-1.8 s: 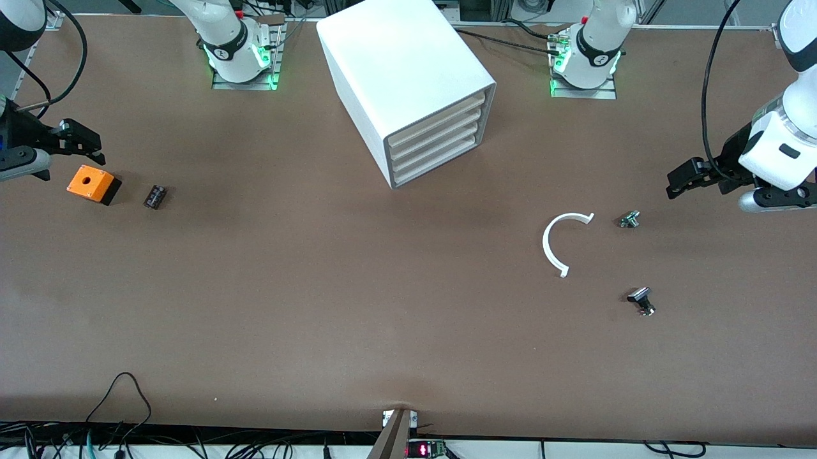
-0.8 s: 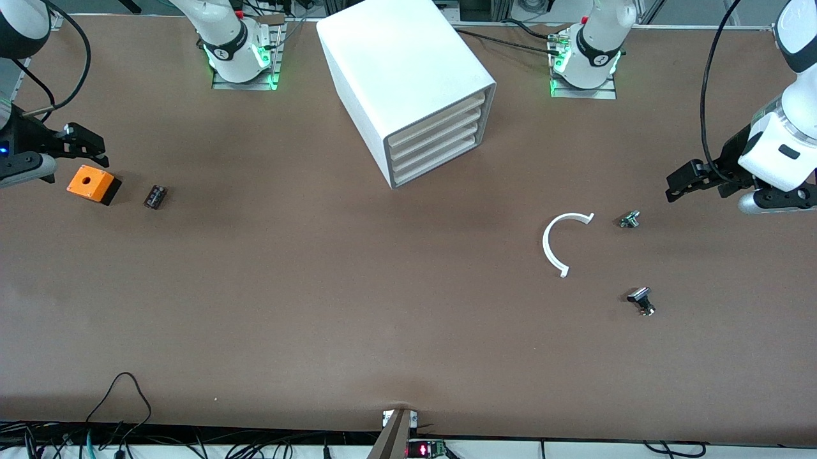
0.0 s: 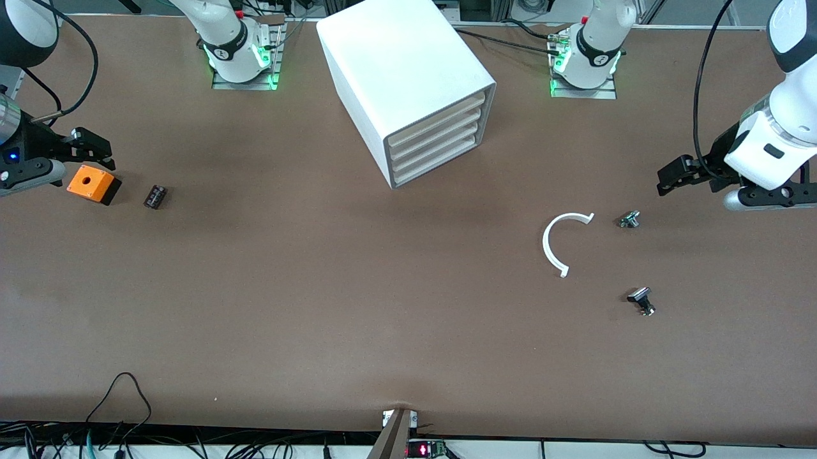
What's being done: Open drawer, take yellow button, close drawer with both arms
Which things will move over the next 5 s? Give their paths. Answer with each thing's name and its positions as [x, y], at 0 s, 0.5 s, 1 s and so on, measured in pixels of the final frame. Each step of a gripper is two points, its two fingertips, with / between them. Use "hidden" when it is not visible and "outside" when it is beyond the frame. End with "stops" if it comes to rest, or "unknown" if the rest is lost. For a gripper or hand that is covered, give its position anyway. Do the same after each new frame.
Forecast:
white drawer: [415, 75] [415, 75] [415, 75] [415, 75] [415, 75] [415, 75] [415, 75] [415, 75] [420, 86] [433, 111] [445, 130]
robot's left gripper: [661, 191]/[709, 188] [641, 192]/[688, 191] [578, 184]/[618, 187] [518, 166]/[548, 169] [468, 145]/[491, 151] [449, 126]/[468, 136] [440, 108]/[460, 119] [445, 105]/[453, 110] [447, 109]/[451, 112] [474, 145]/[477, 147] [480, 157]/[485, 159]
robot's right gripper: [62, 182]/[111, 167] [62, 182]/[110, 167] [66, 184]/[113, 168] [84, 192]/[129, 166] [88, 184]/[130, 157] [108, 197]/[143, 161] [174, 207]/[201, 166] [220, 197]/[241, 153] [254, 186]/[269, 141] [270, 189]/[284, 145] [307, 172]/[316, 128]

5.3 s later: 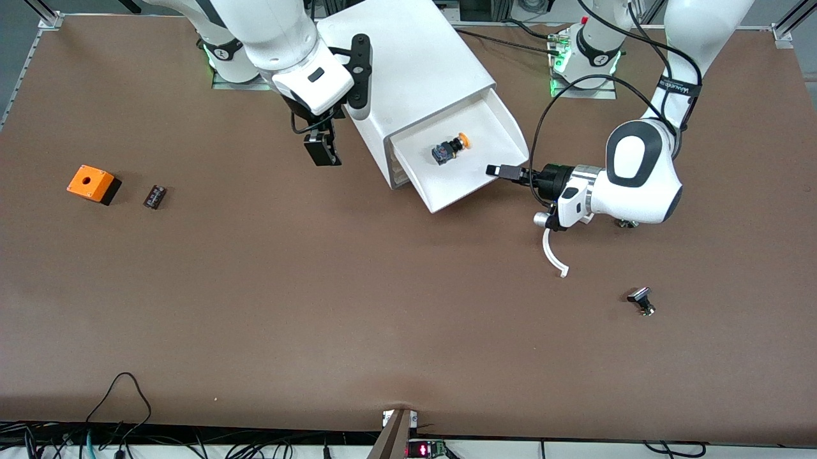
robot's left gripper: [487, 170]/[497, 174] [523, 186]/[544, 195] [607, 185]/[648, 197] [663, 178]/[713, 187] [682, 179]/[732, 182] [721, 181]/[773, 179] stops
robot's right gripper: [335, 164]/[339, 120] [365, 147]/[363, 105] [414, 167]/[407, 129] [435, 184]/[426, 147] [444, 168]/[431, 133] [442, 166]/[427, 131] [444, 166]/[429, 131] [449, 169]/[433, 136] [447, 172]/[434, 148] [449, 172]/[438, 151] [449, 168]/[441, 154]

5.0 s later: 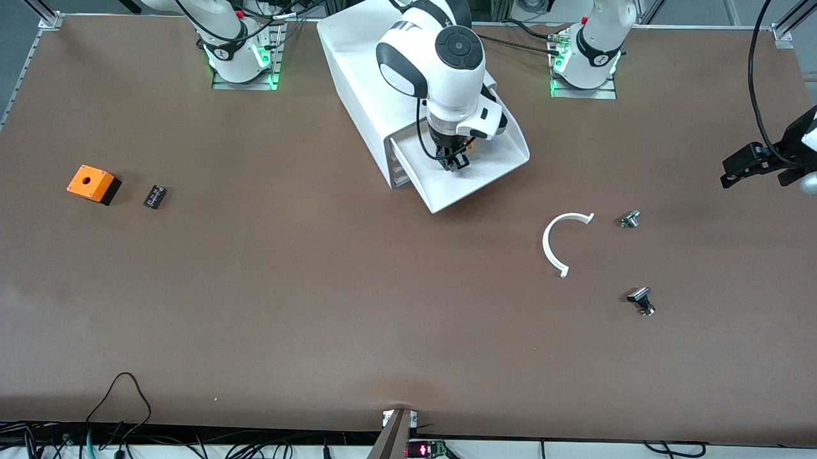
yellow button with black body: [456, 153] [451, 153] [420, 182] [359, 236] [302, 251] [250, 237] [199, 223] [172, 225] [174, 228] [192, 217] [203, 217]
robot's left gripper: [725, 183]/[778, 182] [724, 183]/[778, 182] [725, 183]/[778, 182] [719, 183]/[773, 183] [702, 182]/[757, 184] [670, 177]/[726, 183] [657, 183]/[710, 189] [608, 202]/[654, 200] [568, 213]/[609, 205] [514, 222]/[549, 209] [483, 216]/[515, 201]
robot's right gripper: [449, 168]/[441, 154] [441, 168]/[437, 152] [390, 203]/[393, 187] [337, 242]/[351, 229] [263, 267]/[279, 257] [222, 251]/[237, 239] [162, 222]/[177, 208] [141, 230]/[154, 215] [155, 226]/[167, 213] [178, 212]/[191, 203] [186, 214]/[198, 205]

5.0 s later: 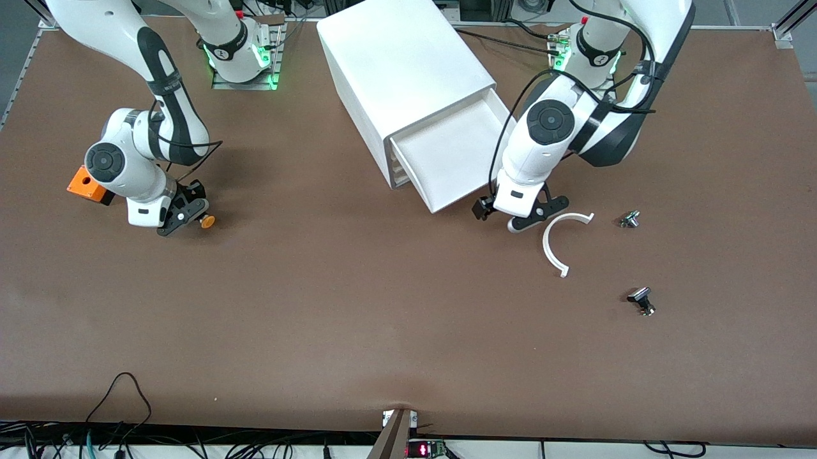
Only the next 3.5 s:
white drawer: [451, 139] [439, 119] [427, 99] [415, 75] stops
robot's left gripper: [484, 216]/[516, 201] [464, 199]/[495, 183] [444, 166]/[475, 152] [431, 137]/[462, 123] [457, 166]/[488, 151] [546, 207]/[582, 197] [634, 192]/[681, 192] [648, 180]/[697, 179]
robot's right gripper: [186, 214]/[198, 205] [176, 220]/[201, 201] [162, 225]/[191, 201] [179, 222]/[212, 199] [203, 209]/[244, 190] [87, 199]/[137, 190] [51, 171]/[106, 158] [51, 174]/[105, 160]

